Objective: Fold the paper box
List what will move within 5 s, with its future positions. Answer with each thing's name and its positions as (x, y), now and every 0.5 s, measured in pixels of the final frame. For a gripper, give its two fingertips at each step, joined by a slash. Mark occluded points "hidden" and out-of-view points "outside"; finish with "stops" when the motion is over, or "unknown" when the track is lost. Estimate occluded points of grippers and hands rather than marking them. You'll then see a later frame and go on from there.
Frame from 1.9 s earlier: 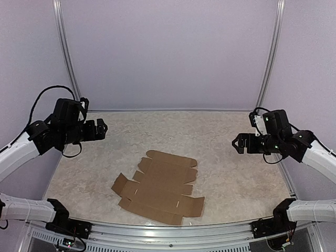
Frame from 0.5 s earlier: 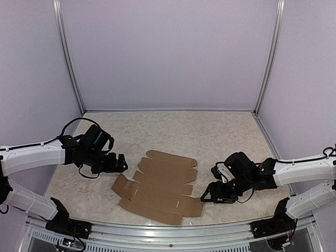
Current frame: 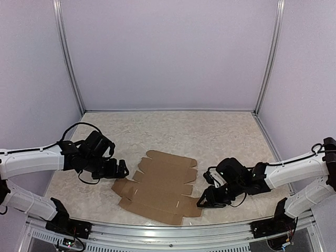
brown cardboard box: (159, 188) (153, 192) (157, 175) (168, 181) (178, 186) (179, 185) (180, 184) stops
robot's left gripper: (109, 174)/(128, 173) (108, 172)/(127, 171) (105, 155)/(126, 154) (105, 152)/(126, 152) (103, 152)/(123, 151) (110, 153)/(130, 152) (131, 159)/(150, 160) (144, 164)/(160, 164) (147, 171)/(162, 171) (148, 177)/(162, 177) (150, 178)/(164, 178)
robot's right gripper: (197, 205)/(203, 206) (197, 200)/(197, 200) (200, 177)/(200, 177) (200, 158)/(200, 158) (195, 153)/(195, 153) (192, 146)/(195, 131) (218, 166)/(230, 160) (216, 185)/(226, 187) (214, 186)/(222, 189) (211, 185)/(217, 189) (212, 182)/(215, 185)

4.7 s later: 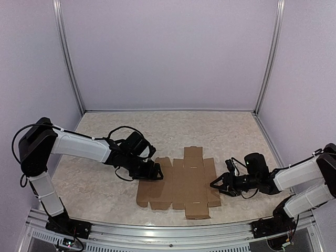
brown cardboard box: (180, 184) (180, 180) (180, 176) (180, 172) (178, 166) (178, 166) (174, 173) (170, 178) (167, 176) (164, 175) (161, 177)
robot's left gripper: (149, 178)/(163, 178) (150, 178)/(164, 178) (146, 176)/(163, 177) (131, 150)/(150, 152) (126, 139)/(145, 140) (128, 138)/(146, 136) (135, 129)/(139, 128) (142, 136)/(142, 136) (147, 146)/(147, 146) (152, 148)/(152, 148) (155, 143)/(155, 143)
robot's right gripper: (211, 184)/(216, 189) (214, 181)/(214, 182) (213, 174)/(213, 174) (210, 162)/(210, 162) (200, 149)/(200, 149) (190, 142)/(190, 142) (184, 146)/(184, 146) (180, 151)/(180, 151) (178, 149)/(178, 149) (177, 150)/(177, 150) (178, 154)/(178, 153)

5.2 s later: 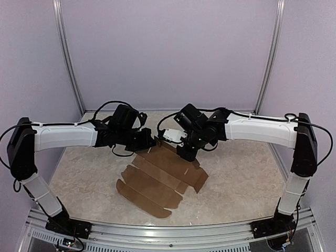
brown cardboard box: (161, 177) (163, 179) (163, 186) (163, 189) (163, 189) (162, 189) (164, 189) (163, 189) (164, 188) (169, 183) (171, 181)
robot's left gripper: (155, 143)/(155, 143) (146, 150)/(147, 149) (136, 160)/(136, 160) (136, 169)/(136, 169) (134, 174)/(134, 174) (138, 177)/(138, 177) (148, 179)/(148, 180) (151, 182)/(151, 182) (148, 177)/(149, 177) (130, 150)/(130, 150) (114, 150)/(114, 150)
robot's right gripper: (178, 153)/(179, 153) (181, 154)/(181, 154) (181, 161)/(181, 161) (181, 164)/(181, 164) (181, 164)/(181, 164) (181, 164)/(181, 163) (181, 163)/(181, 163) (182, 164)/(182, 164) (183, 163)/(183, 163) (185, 157)/(185, 156) (181, 154)/(181, 154)

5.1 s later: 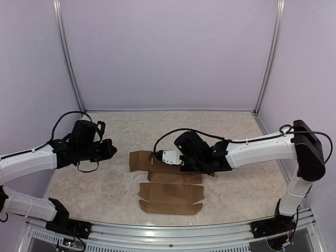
robot's left gripper: (116, 150)/(116, 150) (127, 152)/(127, 152) (138, 156)/(138, 156) (145, 159)/(145, 159) (144, 160)/(145, 160) (144, 168)/(145, 168) (140, 167)/(142, 167) (140, 169)/(142, 169) (142, 172)/(146, 173) (142, 170)/(152, 174) (147, 167)/(158, 172)
robot's right gripper: (180, 154)/(180, 154) (179, 154)/(179, 154) (179, 151)/(179, 151) (180, 152)/(180, 152) (180, 155)/(180, 155) (179, 161)/(179, 161) (179, 162)/(179, 162) (179, 164)/(179, 164) stops

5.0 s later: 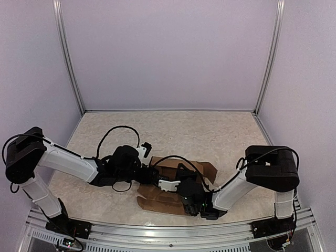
robot's left gripper: (147, 168)/(158, 172) (152, 168)/(156, 170) (152, 167)/(153, 168) (159, 159)/(160, 160) (164, 156)/(165, 156) (171, 157)/(172, 157) (172, 159)/(173, 160) (172, 159)/(174, 161) (171, 161)/(175, 164) stops
robot's right gripper: (180, 166)/(180, 166) (179, 165)/(179, 165) (170, 172)/(172, 165) (170, 167)/(179, 153) (180, 157)/(188, 146) (181, 150)/(181, 150) (176, 149)/(176, 149) (173, 149)/(173, 149) (172, 151)/(172, 151) (168, 153)/(169, 153) (168, 153)/(168, 153)

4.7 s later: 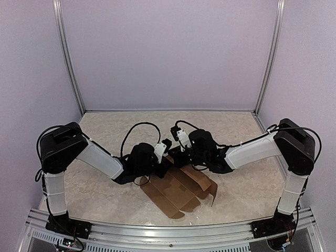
brown cardboard box: (178, 184) (181, 184) (181, 185) (181, 183) (179, 178) (177, 175) (175, 173) (176, 173) (178, 173) (180, 171) (180, 168)
robot's left gripper: (170, 160)/(173, 163) (172, 162)/(173, 163) (172, 162)/(173, 162) (172, 162)/(173, 163) (165, 159)/(166, 159) (160, 157)/(161, 157) (157, 159)/(157, 160) (157, 160)/(158, 160) (159, 161)/(160, 161) (164, 162)/(164, 162) (168, 160)/(168, 160)
robot's right gripper: (168, 153)/(168, 153) (168, 153)/(168, 153) (169, 152)/(169, 152) (173, 154)/(174, 154) (189, 151)/(191, 150) (202, 154)/(202, 154) (210, 155)/(210, 155) (207, 157)/(207, 157) (202, 159)/(202, 159) (196, 153)/(196, 153) (197, 145)/(197, 145)

